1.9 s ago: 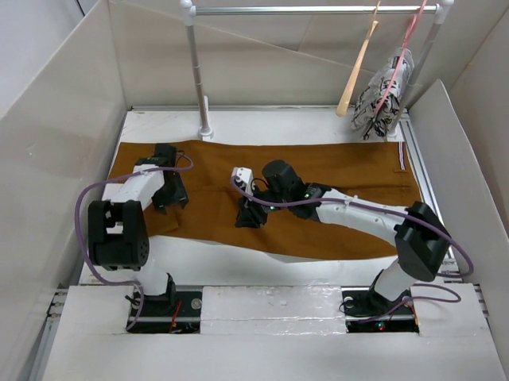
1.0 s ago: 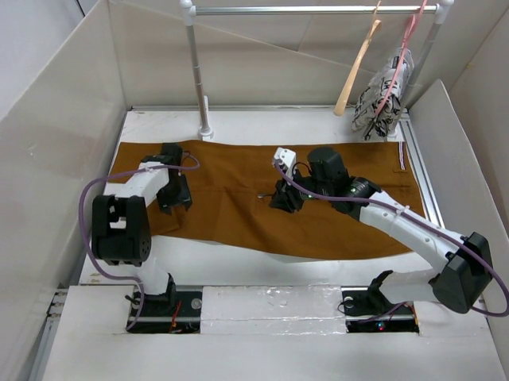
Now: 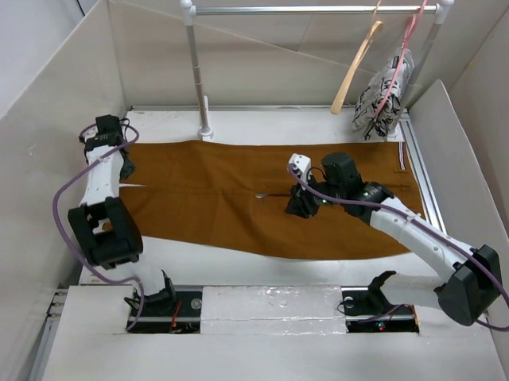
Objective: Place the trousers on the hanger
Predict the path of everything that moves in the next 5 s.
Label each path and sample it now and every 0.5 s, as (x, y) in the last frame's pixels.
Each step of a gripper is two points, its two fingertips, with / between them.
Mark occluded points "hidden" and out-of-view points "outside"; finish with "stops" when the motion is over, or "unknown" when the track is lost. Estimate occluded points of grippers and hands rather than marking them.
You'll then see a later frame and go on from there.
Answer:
brown trousers: (272, 198) (272, 198) (272, 198) (272, 198) (274, 198) (276, 198) (276, 199) (276, 188) (276, 177) (275, 167) (275, 162)
robot's left gripper: (115, 186)/(125, 178) (111, 216)/(126, 197) (123, 235)/(129, 220) (122, 220)/(123, 219) (115, 209)/(116, 207) (146, 184)/(147, 183) (140, 184)/(141, 183) (122, 182)/(123, 180) (118, 176)/(118, 174) (129, 128)/(130, 127) (128, 169)/(144, 151)
robot's right gripper: (284, 210)/(287, 204) (295, 214)/(295, 214) (307, 231)/(311, 224) (338, 222)/(349, 215) (355, 228)/(367, 226) (411, 244)/(424, 253) (412, 250)/(414, 252) (433, 231)/(433, 231) (423, 158)/(423, 158) (397, 130)/(403, 133) (397, 137)/(409, 143)

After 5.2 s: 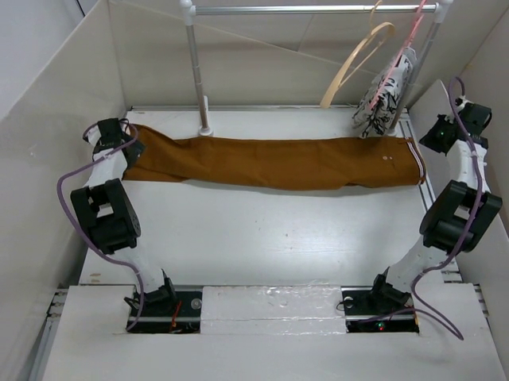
brown trousers: (275, 162) (275, 162) (275, 162) (287, 180) (292, 186) (294, 188) (294, 188) (293, 188) (292, 189) (287, 192) (275, 198)
robot's left gripper: (127, 172)/(140, 153) (147, 175)/(150, 170) (142, 175)/(143, 174) (133, 199)/(135, 197) (132, 186)/(140, 175) (143, 190)/(150, 178) (146, 180)/(147, 178) (128, 173)/(130, 171) (135, 203)/(147, 183) (131, 210)/(132, 208) (150, 160)/(161, 148)
robot's right gripper: (420, 141)/(420, 141) (397, 182)/(410, 193) (397, 174)/(397, 174) (423, 199)/(431, 206) (404, 167)/(404, 167) (328, 190)/(334, 188) (321, 199)/(327, 197) (321, 205)/(327, 203) (330, 197)/(343, 193) (364, 188)/(380, 189) (379, 200)/(391, 211)

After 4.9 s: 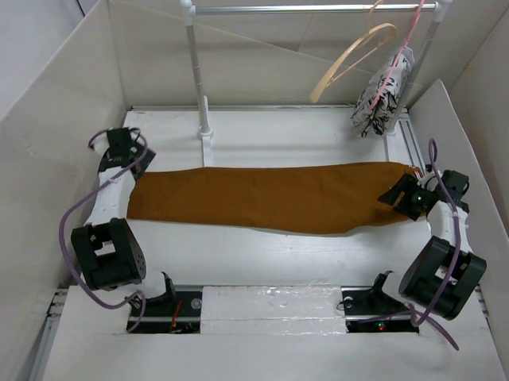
brown trousers: (275, 198) (275, 198) (274, 196) (278, 192) (309, 186) (267, 191) (216, 208) stops
robot's left gripper: (133, 180)/(147, 160) (265, 188)/(267, 187) (255, 213)/(257, 213) (258, 216)/(259, 216) (300, 233)/(301, 233) (198, 151)/(199, 151) (126, 120)/(130, 115) (174, 202)/(179, 196) (169, 195)/(174, 189) (246, 129)/(248, 129) (243, 160)/(250, 159)
robot's right gripper: (379, 198)/(392, 207) (413, 206)/(425, 222) (410, 202)/(411, 203) (405, 157)/(408, 157) (416, 129)/(419, 129) (290, 125)/(293, 124) (162, 193)/(174, 179) (265, 187)/(265, 187) (285, 208)/(285, 208) (353, 62)/(376, 53) (327, 63)/(339, 63)

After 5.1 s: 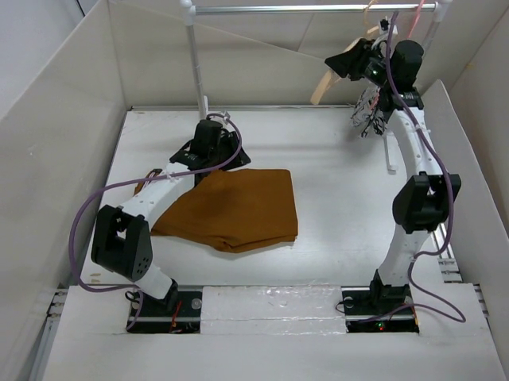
brown trousers: (216, 209) (216, 209) (216, 209) (216, 209) (216, 209) (216, 209) (217, 209) (227, 207) (272, 199) stops
wooden hanger: (352, 56) (345, 52) (319, 96) (304, 132) (306, 166) (298, 209) (294, 207) (288, 205) (272, 211) (268, 206) (268, 198)
robot's left gripper: (244, 162)/(250, 160) (248, 143)/(263, 139) (287, 113)/(304, 111) (295, 126)/(310, 124) (295, 153)/(297, 153) (291, 193)/(293, 192) (284, 194)/(286, 193) (278, 191)/(280, 190) (265, 196)/(268, 195) (265, 182)/(267, 182) (266, 180)/(269, 180)
robot's right gripper: (326, 60)/(332, 59) (321, 72)/(322, 72) (304, 127)/(305, 127) (290, 163)/(291, 162) (302, 185)/(312, 179) (304, 190)/(304, 190) (288, 209)/(296, 205) (297, 201)/(297, 201) (347, 182)/(347, 182) (343, 194)/(343, 194) (335, 198)/(345, 198)

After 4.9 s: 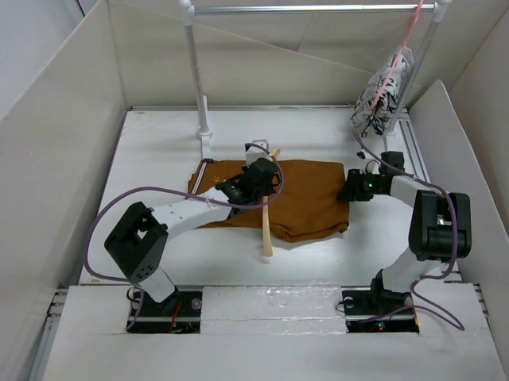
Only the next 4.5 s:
brown trousers: (273, 198) (270, 182) (266, 175) (271, 139) (303, 112) (321, 98) (331, 88) (327, 93) (323, 97) (328, 98)
wooden hanger: (268, 202) (267, 176) (266, 165) (266, 130) (297, 85) (317, 62) (330, 53) (329, 60) (331, 64) (340, 66)
robot's left gripper: (266, 180)/(269, 180) (267, 151)/(270, 151) (269, 139)/(272, 139) (266, 117)/(270, 117) (231, 64)/(261, 58) (246, 120)/(274, 118) (249, 136)/(277, 135) (254, 145)/(283, 145) (247, 127)/(279, 126) (213, 171)/(241, 166)
robot's right gripper: (337, 198)/(344, 198) (298, 165)/(312, 152) (255, 175)/(264, 169) (248, 156)/(248, 156) (273, 98)/(274, 98) (296, 60)/(296, 61) (308, 46)/(308, 46) (311, 54)/(317, 64) (335, 51)/(354, 52) (355, 154)/(383, 152)

